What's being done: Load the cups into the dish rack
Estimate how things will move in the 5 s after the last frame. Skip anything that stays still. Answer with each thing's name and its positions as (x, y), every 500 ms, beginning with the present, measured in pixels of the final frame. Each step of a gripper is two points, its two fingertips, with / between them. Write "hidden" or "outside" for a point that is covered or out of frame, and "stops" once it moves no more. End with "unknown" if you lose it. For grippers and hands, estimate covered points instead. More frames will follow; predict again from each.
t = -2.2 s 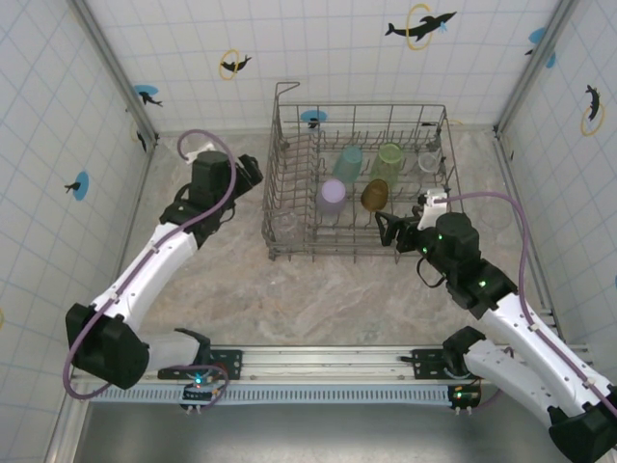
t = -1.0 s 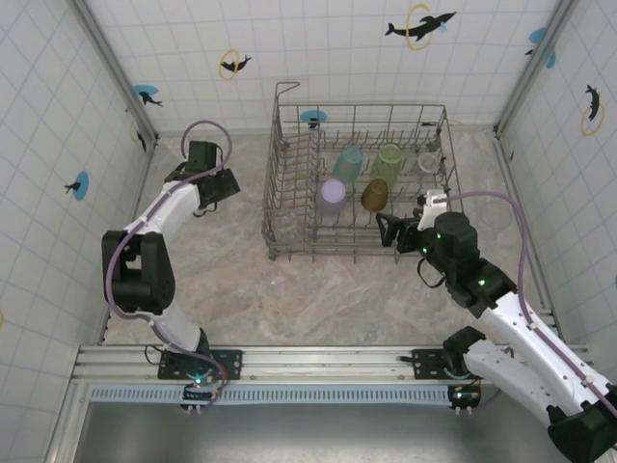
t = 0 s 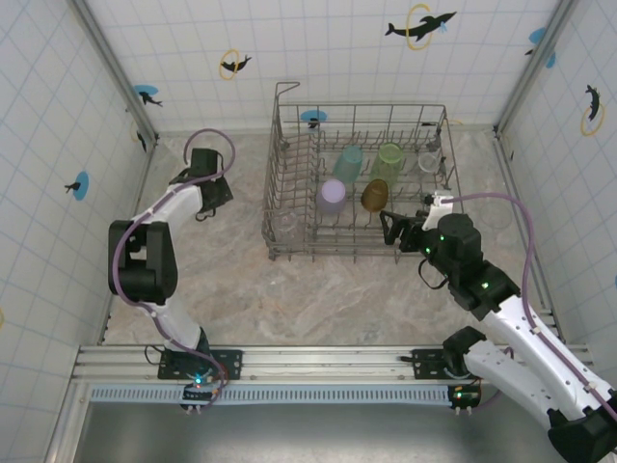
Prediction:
clear plastic cup: hidden hidden hidden hidden hidden (239, 135) (259, 125) (274, 129) (291, 139) (301, 142) (308, 144)
robot's left gripper: (216, 198)/(217, 197) (217, 202)/(217, 201) (223, 200)/(223, 200) (229, 189)/(230, 189) (224, 155)/(224, 154) (239, 130)/(239, 129) (252, 120)/(252, 120) (264, 124)/(264, 123) (279, 130)/(279, 130) (296, 140)/(296, 139) (300, 138)/(300, 137)
robot's right gripper: (383, 213)/(416, 213) (388, 214)/(422, 218) (373, 207)/(405, 211) (364, 186)/(396, 188) (355, 172)/(385, 175) (347, 168)/(375, 171) (338, 163)/(361, 167) (326, 159)/(343, 164) (321, 154)/(335, 161) (316, 143)/(327, 150) (318, 140)/(325, 148)

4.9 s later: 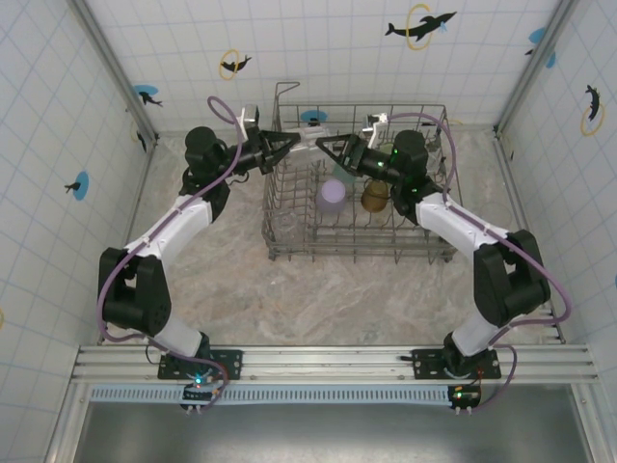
clear plastic cup: (308, 145) (311, 144) (311, 146) (316, 155) (309, 166) (301, 173) (296, 181) (291, 188) (287, 192) stops
robot's left gripper: (300, 138)/(299, 137) (304, 137)/(303, 137) (307, 141)/(306, 135) (282, 130)/(283, 116) (233, 132)/(246, 113) (210, 178)/(235, 163) (200, 184)/(228, 169) stops
robot's right gripper: (318, 140)/(326, 149) (322, 135)/(325, 142) (323, 136)/(327, 142) (327, 144)/(338, 148) (305, 154)/(324, 150) (287, 167)/(308, 158) (286, 180)/(307, 170) (283, 182)/(304, 172) (281, 187)/(301, 177) (275, 184)/(302, 171) (279, 176)/(311, 163)

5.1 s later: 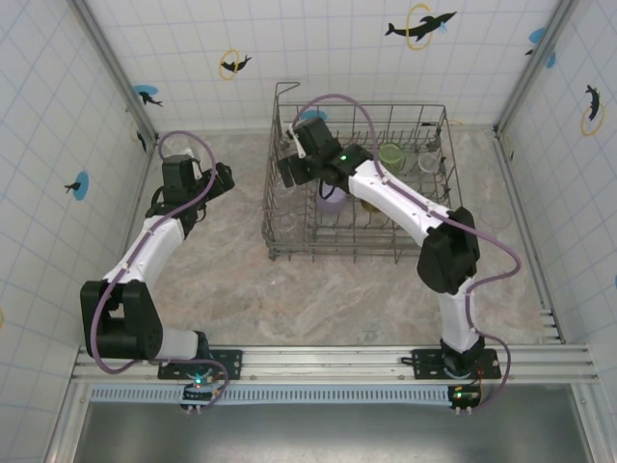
clear plastic cup: (488, 216) (488, 216) (488, 216) (488, 216) (488, 216) (488, 216) (488, 213) (489, 200) (490, 187) (485, 171) (439, 152)
robot's left gripper: (201, 184)/(229, 170) (201, 183)/(228, 169) (200, 183)/(228, 169) (200, 183)/(228, 169) (200, 184)/(228, 170) (199, 184)/(227, 170) (199, 185)/(227, 170) (199, 184)/(227, 169) (199, 183)/(227, 168) (197, 181)/(225, 166) (200, 173)/(225, 155)
robot's right gripper: (283, 170)/(315, 156) (326, 153)/(363, 144) (407, 149)/(445, 156) (469, 165)/(501, 188) (488, 188)/(512, 217) (481, 198)/(501, 224) (481, 200)/(493, 216) (490, 199)/(490, 200) (489, 184)/(490, 185) (481, 155)/(481, 156) (433, 142)/(434, 142)

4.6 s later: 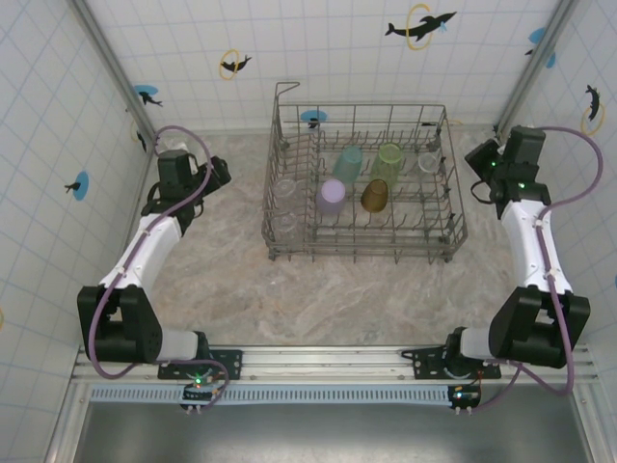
clear plastic cup: (479, 166) (429, 148) (383, 143) (353, 152) (338, 154) (328, 156) (324, 156) (323, 153) (322, 147) (309, 149) (299, 156)
robot's left gripper: (197, 179)/(224, 163) (203, 172)/(227, 154) (216, 158)/(234, 137) (240, 142)/(252, 119) (283, 145)/(294, 122) (311, 155)/(321, 132) (312, 152)/(321, 131) (313, 148)/(319, 132) (309, 143)/(318, 129) (287, 136)/(306, 130) (292, 133)/(315, 135)
robot's right gripper: (475, 151)/(475, 151) (425, 140)/(426, 140) (382, 139)/(382, 139) (358, 147)/(358, 147) (350, 149)/(350, 149) (337, 155)/(337, 155) (334, 153)/(334, 153) (334, 150)/(334, 150) (336, 148)/(336, 150) (357, 162)/(368, 162) (375, 184)/(391, 184)

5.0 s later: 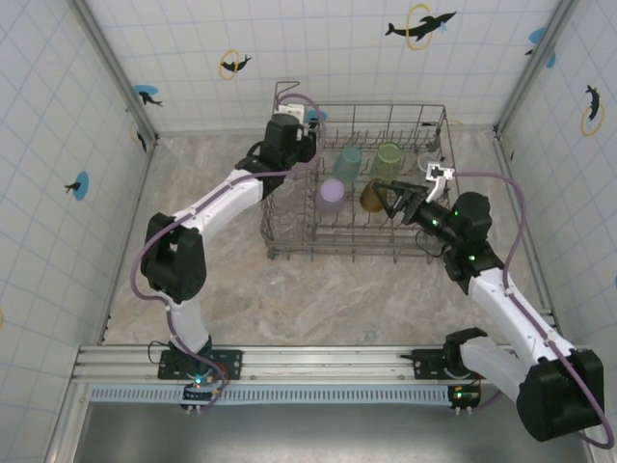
clear plastic cup: (299, 156) hidden hidden (290, 163) stops
robot's left gripper: (292, 133)/(314, 135) (293, 131)/(315, 136) (290, 138)/(312, 143) (289, 147)/(309, 152) (284, 146)/(310, 151) (284, 140)/(316, 144) (293, 119)/(330, 117) (253, 126)/(292, 120) (180, 165)/(216, 150) (158, 210)/(188, 191) (162, 243)/(191, 224)
robot's right gripper: (375, 184)/(391, 183) (382, 188)/(399, 188) (386, 188)/(403, 188) (389, 188)/(406, 188) (391, 187)/(408, 188) (392, 187)/(409, 188) (401, 195)/(425, 198) (430, 193)/(460, 202) (467, 202)/(501, 220) (473, 220)/(506, 240) (481, 229)/(513, 251)

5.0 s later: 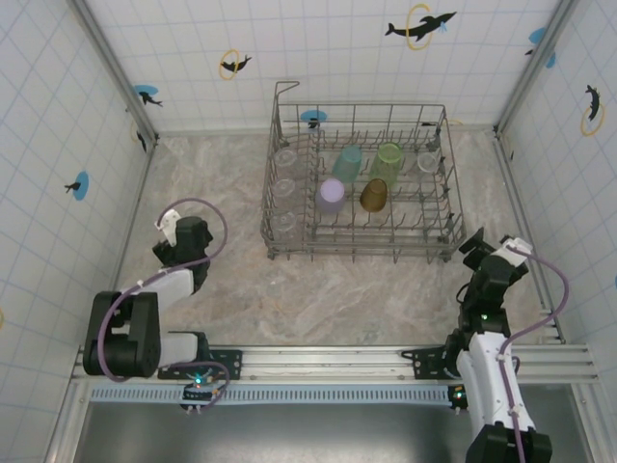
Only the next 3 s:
clear plastic cup: (285, 193) (285, 193) (279, 188) (274, 184) stops
clear plastic cup: (287, 164) (287, 164) (280, 159) (275, 156) stops
grey wire dish rack: (362, 183) (362, 183) (354, 176) (348, 171) stops
robot's left gripper: (162, 242)/(190, 224) (165, 257)/(195, 242) (176, 247)/(207, 237) stops
robot's right gripper: (481, 229)/(513, 251) (485, 229)/(516, 252) (473, 217)/(505, 238) (445, 221)/(480, 232) (439, 231)/(474, 240) stops

